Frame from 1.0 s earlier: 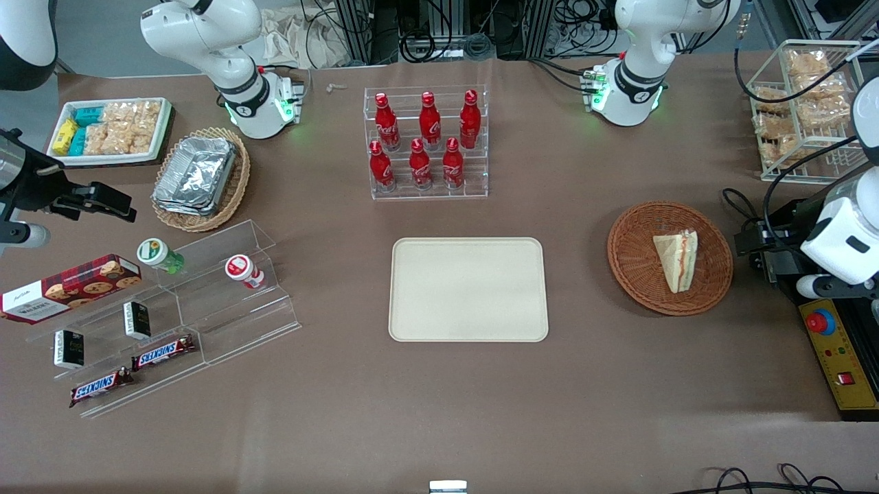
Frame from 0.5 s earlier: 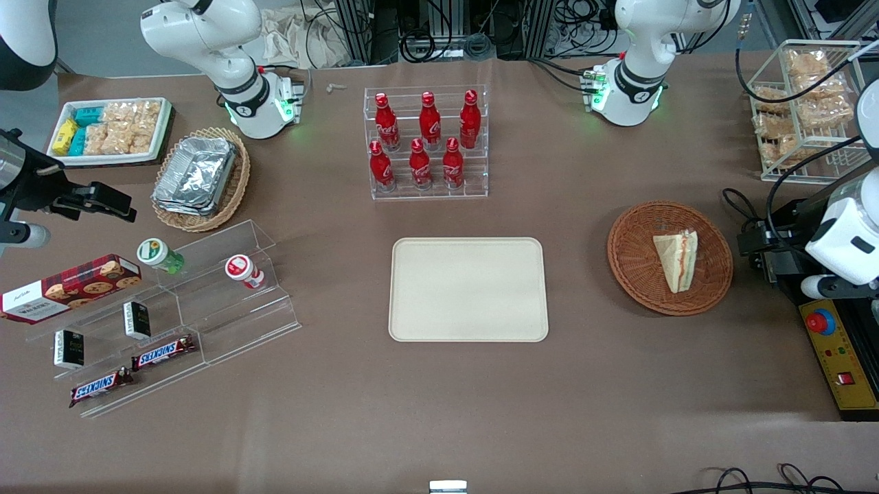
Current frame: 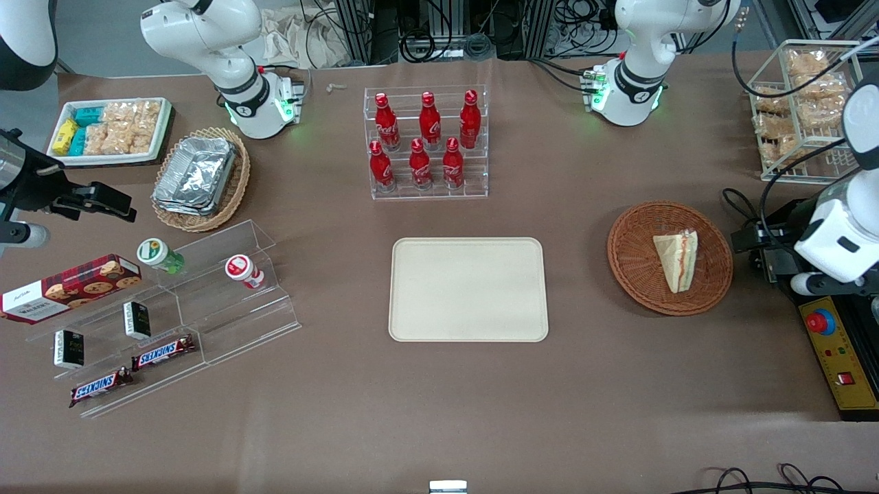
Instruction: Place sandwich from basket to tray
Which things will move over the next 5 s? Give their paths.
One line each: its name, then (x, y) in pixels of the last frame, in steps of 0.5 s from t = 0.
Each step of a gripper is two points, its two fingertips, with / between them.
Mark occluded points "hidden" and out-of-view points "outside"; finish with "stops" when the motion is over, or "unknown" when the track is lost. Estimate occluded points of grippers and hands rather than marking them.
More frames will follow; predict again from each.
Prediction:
wrapped triangular sandwich: (676, 258) (676, 258) (676, 258) (676, 258) (676, 258) (676, 258) (675, 259) (681, 260) (695, 259) (677, 255) hidden
gripper: (737, 249)/(792, 245) (711, 227)/(758, 222) (686, 230)/(728, 224) (679, 236)/(719, 228) (672, 247)/(709, 238) (665, 253)/(699, 243) (669, 252)/(686, 245) (677, 251)/(684, 248) (697, 248)/(704, 245) (688, 240)/(696, 237) (612, 242)/(619, 241)

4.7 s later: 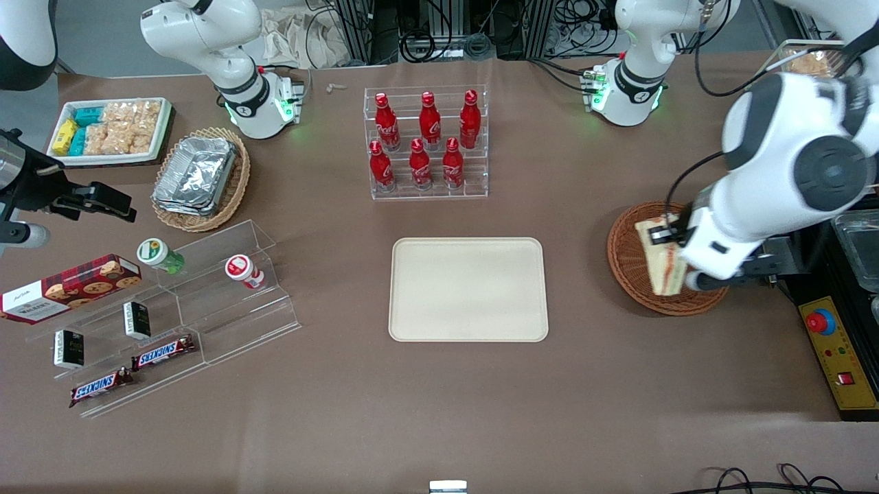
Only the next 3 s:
wrapped triangular sandwich: (663, 254) hidden hidden hidden hidden (526, 291) (526, 291)
gripper: (664, 240)/(672, 238) (579, 251)/(586, 249) (530, 270)/(536, 268) (525, 280)/(533, 278) (524, 290)/(556, 278) (592, 293)/(633, 276) (708, 270)/(760, 262)

